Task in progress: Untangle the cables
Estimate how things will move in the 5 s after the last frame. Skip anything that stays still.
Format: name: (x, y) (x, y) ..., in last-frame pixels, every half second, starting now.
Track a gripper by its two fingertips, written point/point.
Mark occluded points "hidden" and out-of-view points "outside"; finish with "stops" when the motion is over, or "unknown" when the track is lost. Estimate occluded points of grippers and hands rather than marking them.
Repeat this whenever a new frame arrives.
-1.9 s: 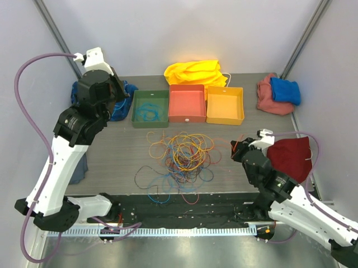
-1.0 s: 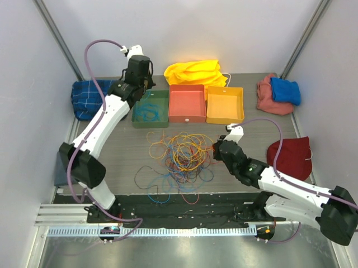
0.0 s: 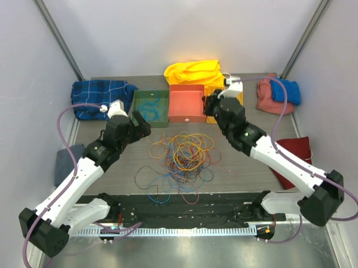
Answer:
short orange-red cable: (204, 114) (199, 76) (193, 73) (190, 77) (185, 97) (184, 106) stops
robot's left gripper: (132, 131)/(149, 125) (132, 151)/(147, 143) (135, 154)/(149, 147) (135, 155)/(149, 148) (137, 156)/(151, 150) (138, 157)/(152, 150) (144, 158)/(158, 153) (147, 159)/(161, 154) (147, 159)/(161, 154) (148, 152)/(162, 146) (147, 153)/(161, 147)
robot's right gripper: (205, 97)/(205, 97) (199, 51)/(199, 51) (191, 54)/(191, 54) (188, 63)/(188, 63) (188, 84)/(200, 84) (196, 107)/(208, 107) (215, 142)/(225, 143) (218, 151)/(224, 152) (220, 149)/(220, 149) (224, 101)/(224, 101) (216, 138)/(228, 138)

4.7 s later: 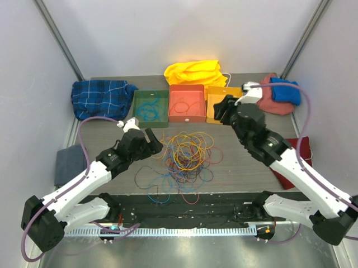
long red cable: (198, 156) (198, 156) (198, 156) (198, 154) (203, 144) (210, 124) (210, 108) (211, 99) (211, 101) (211, 104) (193, 105)
robot's left gripper: (148, 150)/(162, 145) (147, 157)/(161, 151) (148, 159)/(161, 154) (148, 159)/(161, 154) (148, 159)/(161, 153) (147, 155)/(160, 149) (147, 152)/(161, 145) (178, 155)/(192, 157) (200, 157)/(214, 163) (199, 150)/(200, 151) (176, 97)/(177, 97)
robot's right gripper: (215, 106)/(226, 107) (216, 146)/(226, 146) (218, 153)/(227, 153) (222, 148)/(222, 148) (228, 120)/(228, 120) (235, 87)/(235, 87) (227, 75)/(227, 75) (229, 65)/(230, 65) (225, 76)/(225, 76) (234, 82)/(234, 82) (231, 99)/(231, 99)

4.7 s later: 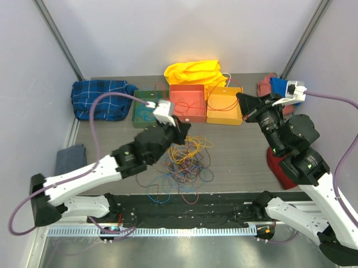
long red cable: (201, 102) (185, 109) (180, 87) (181, 84) (181, 90) (181, 96) (182, 99) (182, 101) (182, 102) (185, 104) (186, 104)
robot's left gripper: (189, 123)/(190, 123) (174, 82)/(174, 82) (182, 46)/(182, 46) (186, 40)/(186, 40) (179, 51)/(179, 51) (182, 57)/(182, 57) (186, 66)/(186, 66) (188, 75)/(188, 75) (182, 82)/(187, 81) (173, 88)/(186, 90) (165, 87)/(179, 90)
robot's right gripper: (238, 93)/(238, 93) (217, 104)/(217, 104) (200, 110)/(200, 110) (196, 113)/(196, 113) (197, 113)/(197, 113) (200, 109)/(200, 109) (195, 105)/(195, 105) (186, 95)/(194, 96) (201, 102)/(210, 104) (207, 105)/(216, 107) (196, 103)/(204, 104)

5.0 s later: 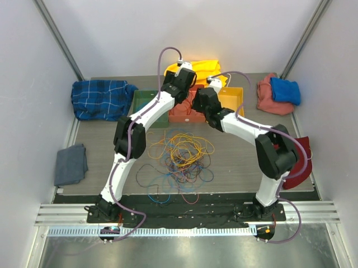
long red cable: (186, 104) (187, 104) (187, 103) (187, 103) (187, 103) (188, 98) (189, 97) (187, 104) (185, 106) stops
robot's left gripper: (165, 87)/(179, 90) (166, 90)/(179, 93) (166, 89)/(179, 92) (166, 89)/(179, 92) (165, 89)/(178, 93) (163, 96)/(175, 99) (164, 103)/(176, 106) (160, 94)/(173, 95) (156, 97)/(170, 98) (148, 96)/(165, 95) (143, 127)/(161, 125)
robot's right gripper: (193, 101)/(201, 103) (190, 96)/(192, 96) (190, 98)/(198, 100) (186, 99)/(193, 101) (186, 106)/(188, 107) (190, 94)/(190, 94) (194, 84)/(194, 84) (193, 98)/(193, 98) (187, 105)/(196, 106) (187, 94)/(199, 95) (191, 135)/(201, 134)

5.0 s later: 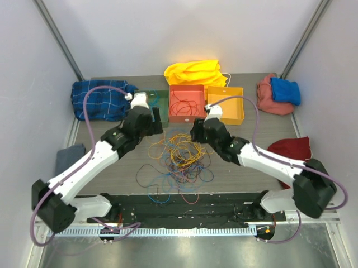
yellow cable: (192, 147) (192, 147) (192, 147) (192, 147) (192, 147) (192, 147) (192, 147) (195, 138) (215, 97) (208, 119) (208, 116)
robot's left gripper: (144, 125)/(161, 123) (145, 145)/(163, 141) (149, 154)/(166, 149) (145, 152)/(161, 144) (148, 157)/(164, 150) (149, 160)/(165, 153) (151, 161)/(166, 154) (152, 161)/(166, 154) (154, 160)/(168, 153) (159, 145)/(174, 141) (183, 145)/(198, 147)
robot's right gripper: (192, 132)/(203, 131) (196, 146)/(205, 145) (202, 150)/(211, 150) (204, 152)/(213, 152) (207, 146)/(216, 146) (206, 142)/(214, 143) (205, 143)/(208, 143) (207, 117)/(207, 117) (243, 64)/(243, 64) (226, 99)/(226, 99) (226, 97)/(226, 97)

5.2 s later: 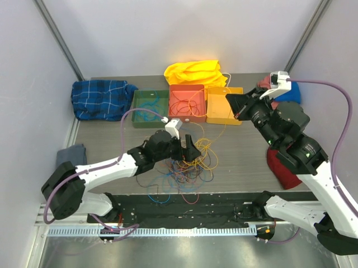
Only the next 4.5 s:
yellow cable: (208, 114) (220, 99) (237, 90) (239, 91) (234, 92) (229, 93) (226, 99) (224, 104) stops
robot's left gripper: (186, 150)/(200, 153) (198, 155)/(199, 155) (173, 150)/(174, 150) (152, 156)/(169, 154) (148, 155)/(166, 152) (147, 160)/(164, 157) (147, 161)/(165, 158) (147, 162)/(165, 160) (146, 161)/(164, 158) (145, 160)/(163, 156)
robot's right gripper: (228, 95)/(228, 95) (235, 79)/(235, 79) (267, 58)/(267, 58) (259, 69)/(259, 69) (234, 77)/(234, 77) (243, 65)/(243, 65) (238, 71)/(238, 71) (230, 89)/(240, 92) (199, 111)/(209, 112) (184, 148)/(193, 146)

